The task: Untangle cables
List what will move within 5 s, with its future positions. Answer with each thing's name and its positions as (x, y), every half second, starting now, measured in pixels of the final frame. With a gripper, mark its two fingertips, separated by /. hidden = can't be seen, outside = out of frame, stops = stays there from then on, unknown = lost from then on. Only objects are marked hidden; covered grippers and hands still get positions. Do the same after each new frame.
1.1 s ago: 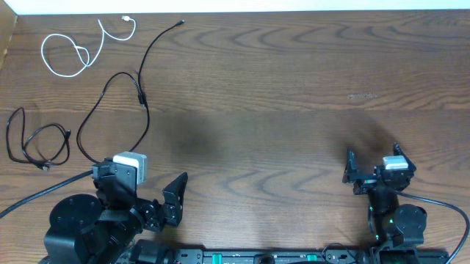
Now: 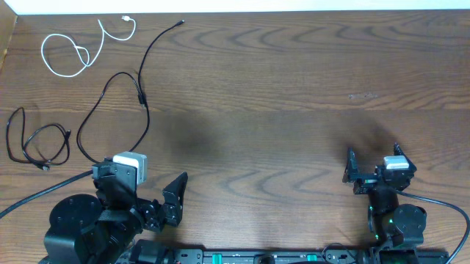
robot's left gripper: (141, 164)/(185, 175) (141, 164)/(185, 175) (141, 164)/(185, 175) (142, 172)/(186, 183) (146, 181)/(188, 188) (148, 170)/(188, 178) (148, 158)/(187, 164) (152, 144)/(190, 153) stops

